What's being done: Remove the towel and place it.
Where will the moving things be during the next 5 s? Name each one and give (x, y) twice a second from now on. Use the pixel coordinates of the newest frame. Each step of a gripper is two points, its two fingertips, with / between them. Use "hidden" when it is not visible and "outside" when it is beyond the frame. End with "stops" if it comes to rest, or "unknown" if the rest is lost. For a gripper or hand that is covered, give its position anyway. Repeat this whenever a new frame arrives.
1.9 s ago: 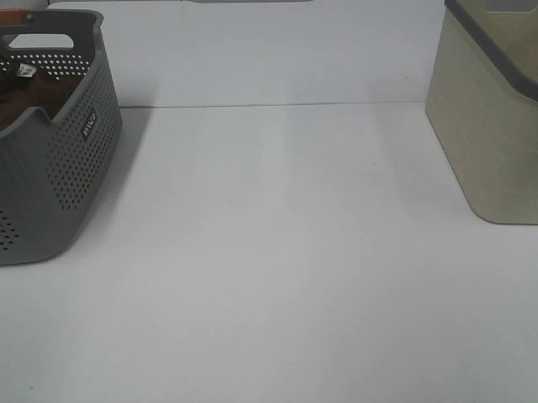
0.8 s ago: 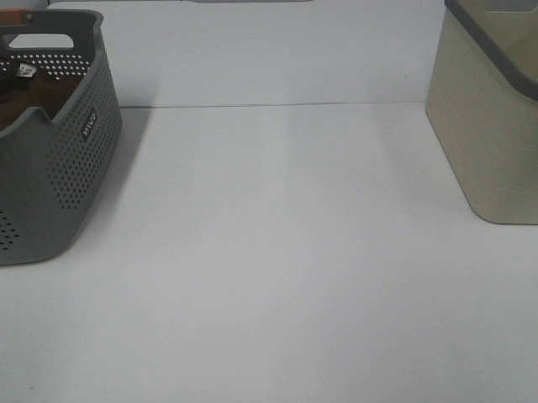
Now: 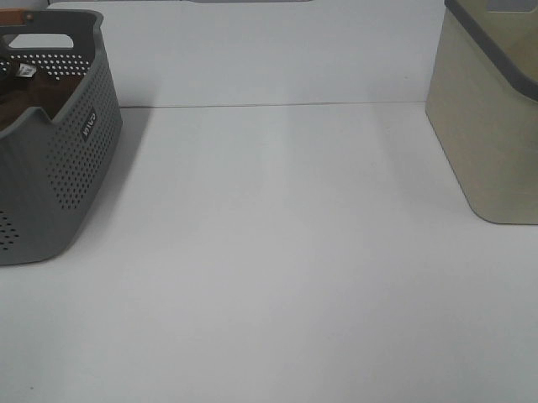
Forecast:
left gripper: outside outside outside outside outside outside outside (0, 44)/(16, 45) (2, 56)/(18, 57) (5, 79)/(22, 79) (8, 76)/(18, 76)

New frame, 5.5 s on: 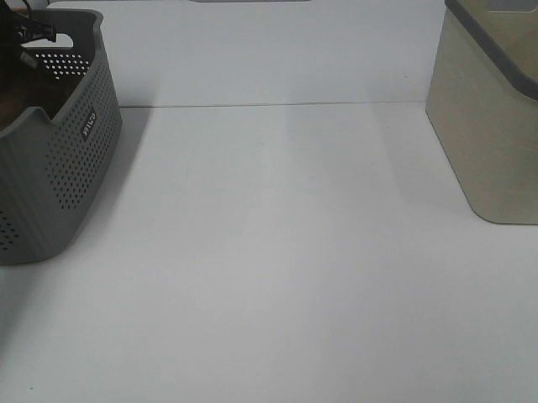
brown towel: (25, 96) (28, 73) (67, 68) (108, 63) (152, 63) (200, 73) (230, 77) (233, 75) (235, 75) (245, 73) (308, 90)
right gripper: outside outside outside outside outside outside (385, 133)/(417, 105) (378, 115)/(408, 89) (328, 132)/(362, 102) (333, 124)/(343, 115) (425, 82)/(430, 78)

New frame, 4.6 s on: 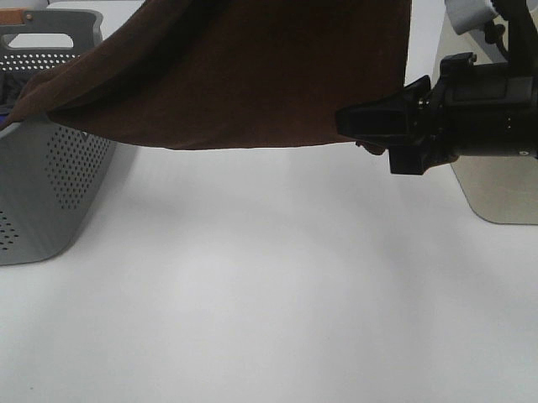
brown towel: (247, 73) (323, 94) (397, 111) (370, 104) (319, 83) (335, 39) (307, 62) (311, 84) (311, 143) (294, 210) (273, 279)
left gripper: outside outside outside outside outside outside outside outside (114, 144)/(121, 144) (97, 252)/(104, 252) (77, 376)/(85, 376)
right gripper: (336, 122)/(340, 117) (448, 72)/(452, 68) outside outside outside outside outside (432, 60)/(438, 61) (439, 138)/(445, 140) (471, 245)/(485, 249) (508, 357)/(531, 363)

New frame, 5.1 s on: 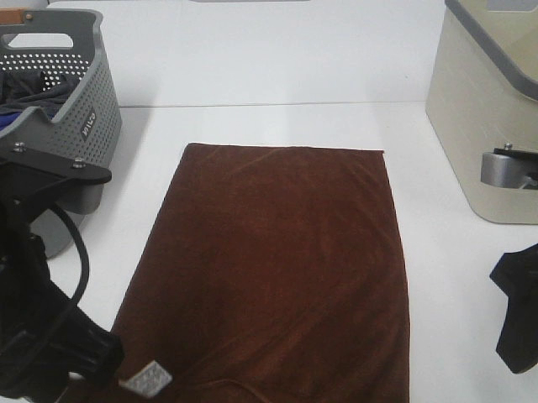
left gripper: (74, 393)/(82, 393) (28, 392)/(94, 393) (66, 240)/(150, 251) (105, 146)/(170, 155) (137, 137)/(189, 143) (166, 135)/(207, 138) (167, 134)/(208, 138) (169, 141)/(208, 145) (170, 150)/(208, 153) (177, 155)/(208, 158) (200, 153)/(205, 154)
right gripper: (513, 372)/(536, 378) (494, 346)/(535, 351) (441, 200)/(499, 200) (388, 129)/(428, 129) (375, 138)/(408, 135) (364, 152)/(392, 147) (363, 164)/(389, 160) (369, 165)/(386, 162) (377, 165)/(382, 164) stops

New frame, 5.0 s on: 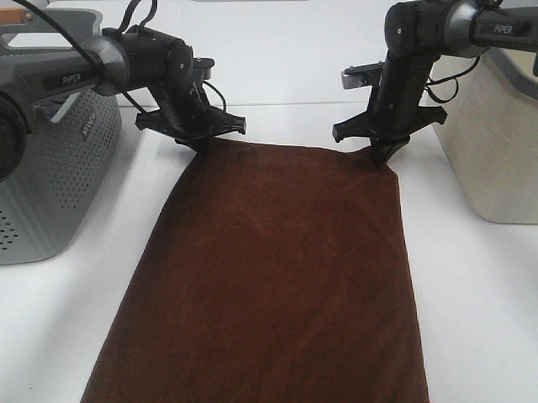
brown towel: (271, 289) (284, 272) (289, 256) (288, 257) (287, 262) stops
left gripper: (200, 153)/(205, 154) (206, 118)/(211, 118) (218, 84)/(223, 83) (223, 91)/(227, 88) (214, 86)/(223, 84) (180, 46)/(210, 46) (146, 7)/(196, 8) (85, 22)/(121, 24) (24, 37)/(47, 40) outside outside
right gripper: (377, 165)/(382, 165) (375, 117)/(379, 116) (357, 76)/(361, 76) (347, 77)/(351, 77) (346, 73)/(354, 72) (357, 44)/(381, 41) (367, 14)/(407, 9) (430, 50)/(461, 46) (493, 86)/(515, 83) outside outside

